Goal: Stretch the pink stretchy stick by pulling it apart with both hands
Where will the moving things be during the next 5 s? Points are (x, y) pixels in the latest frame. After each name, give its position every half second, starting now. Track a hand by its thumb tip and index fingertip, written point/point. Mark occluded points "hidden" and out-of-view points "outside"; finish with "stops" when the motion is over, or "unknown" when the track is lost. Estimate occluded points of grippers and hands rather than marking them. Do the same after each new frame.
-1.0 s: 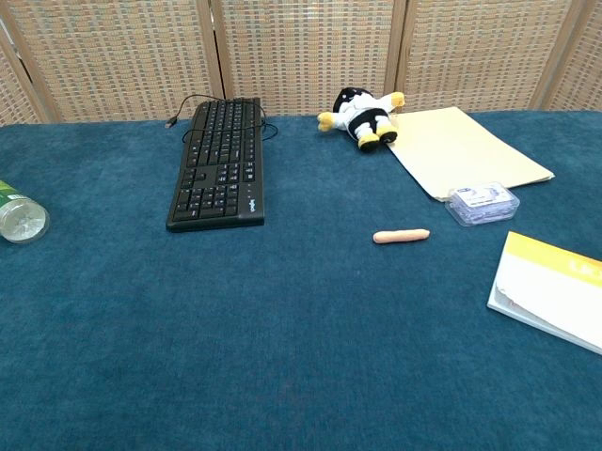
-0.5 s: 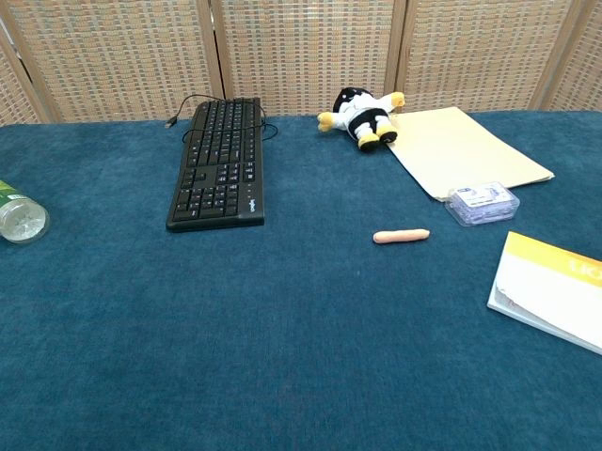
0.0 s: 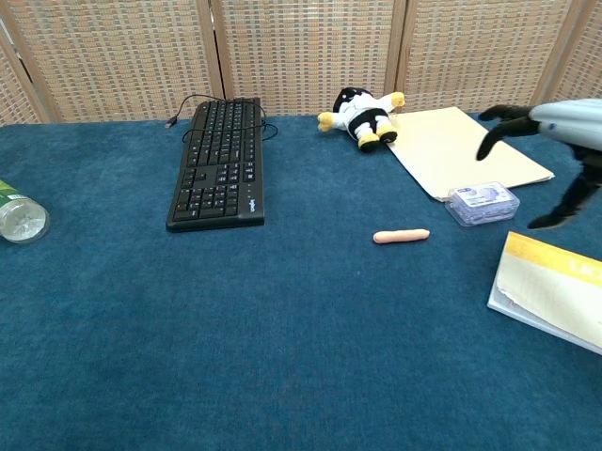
pink stretchy stick: (402, 236) (402, 236) (402, 236) (402, 236) (394, 233) (361, 218) (272, 174) (238, 164) (246, 163) (254, 165) (256, 162)
left robot hand: outside outside outside outside outside outside outside (121, 179)/(167, 110) (174, 173)/(205, 132) (215, 178)/(238, 148) (237, 178)/(256, 151)
right robot hand: (529, 226)/(479, 159) (435, 227)/(416, 207) (411, 240)/(398, 225) (410, 242)/(402, 231) (400, 237)/(395, 227) (368, 221)/(364, 212) (284, 178)/(284, 170) (251, 167)/(252, 159) (259, 166)/(260, 157) (266, 168)/(266, 160) (270, 164)/(268, 156)

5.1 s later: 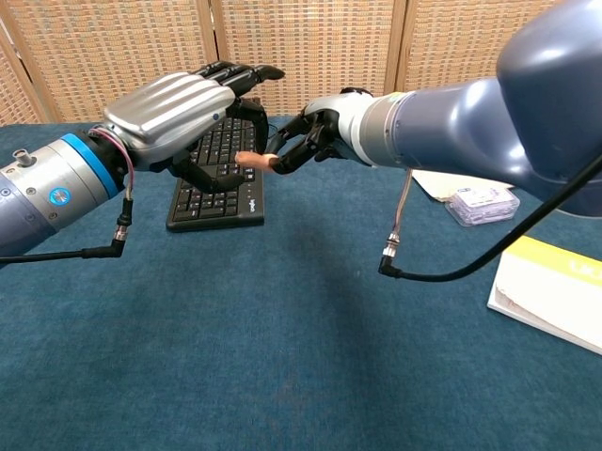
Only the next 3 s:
pink stretchy stick: (257, 161) (264, 161) (273, 160) (279, 157) (287, 148) (289, 121) (287, 99)
left robot hand: (243, 178)/(261, 152) (255, 172)/(265, 153) (262, 160)/(268, 149) (258, 152)/(263, 141) (237, 124)/(242, 113) (189, 60)/(196, 45) outside
right robot hand: (271, 163)/(269, 155) (276, 163)/(275, 155) (280, 163)/(278, 155) (294, 163)/(292, 155) (322, 167)/(320, 159) (374, 180)/(372, 172) (408, 179)/(405, 171)

